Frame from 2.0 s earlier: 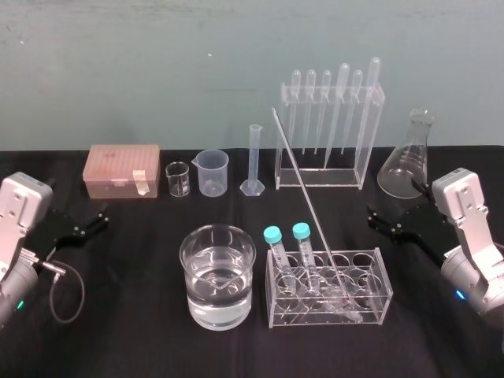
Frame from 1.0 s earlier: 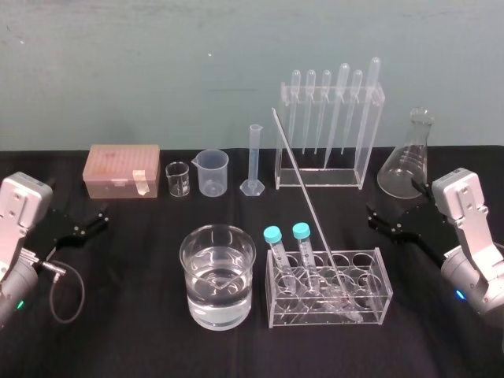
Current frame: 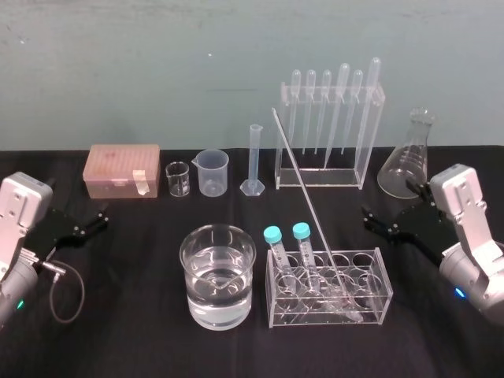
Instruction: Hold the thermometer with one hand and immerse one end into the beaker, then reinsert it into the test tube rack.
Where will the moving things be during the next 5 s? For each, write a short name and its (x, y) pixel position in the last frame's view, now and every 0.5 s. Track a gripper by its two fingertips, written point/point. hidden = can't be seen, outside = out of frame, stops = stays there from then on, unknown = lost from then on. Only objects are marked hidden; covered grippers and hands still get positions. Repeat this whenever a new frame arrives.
glass thermometer: (312, 208) (312, 208) (312, 208) (312, 208) (312, 208) (312, 208) (311, 208) (310, 208) (318, 167) (345, 158) (305, 86)
robot's right gripper: (357, 203)/(398, 180) (342, 184)/(380, 166) (299, 181)/(330, 159) (257, 171)/(288, 148) (254, 171)/(285, 146) (259, 165)/(279, 150) (269, 160)/(274, 156) (272, 158)/(274, 156) (293, 117)/(296, 115) (332, 102)/(335, 101) outside

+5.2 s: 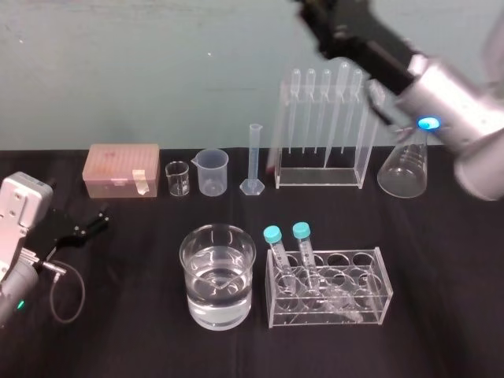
glass thermometer: (289, 57) (236, 125) (196, 185) (203, 205) (209, 204) (211, 203) (210, 204) stops
robot's right gripper: outside (164, 75)/(165, 72) (163, 145)/(164, 142) (171, 161)/(173, 158) (177, 161)/(179, 158) (180, 160)/(181, 157) (179, 160)/(180, 157) (179, 162)/(180, 159) stops

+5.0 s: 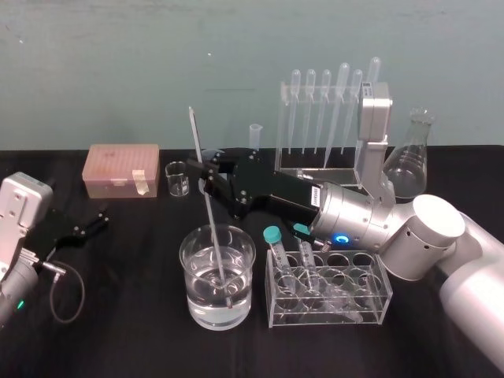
glass thermometer: (209, 208) (209, 208) (208, 209) (208, 210) (208, 210) (209, 203) (209, 165) (260, 158) (311, 150) (362, 142) (348, 158)
robot's right gripper: (178, 164)/(180, 161) (178, 163)/(179, 160) (177, 166)/(178, 163) (177, 168)/(178, 165) (178, 167)/(179, 164) (177, 167)/(178, 164) (180, 117)/(181, 114) outside (335, 12)/(337, 9) (347, 90)/(350, 87) (331, 107)/(333, 105)

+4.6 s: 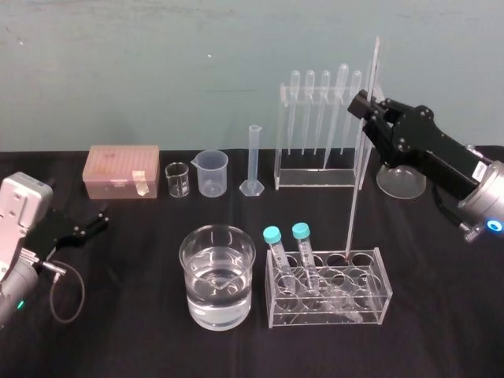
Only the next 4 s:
glass thermometer: (361, 150) (344, 162) (335, 182) (329, 197) (325, 199) (314, 206) stops
robot's right gripper: (346, 99)/(348, 97) (326, 114)/(328, 112) (313, 142)/(315, 140) (308, 149)/(310, 146) (305, 149)/(310, 144) (297, 153)/(314, 136) (318, 129)/(353, 110) (366, 170)/(409, 157) (366, 166)/(409, 153)

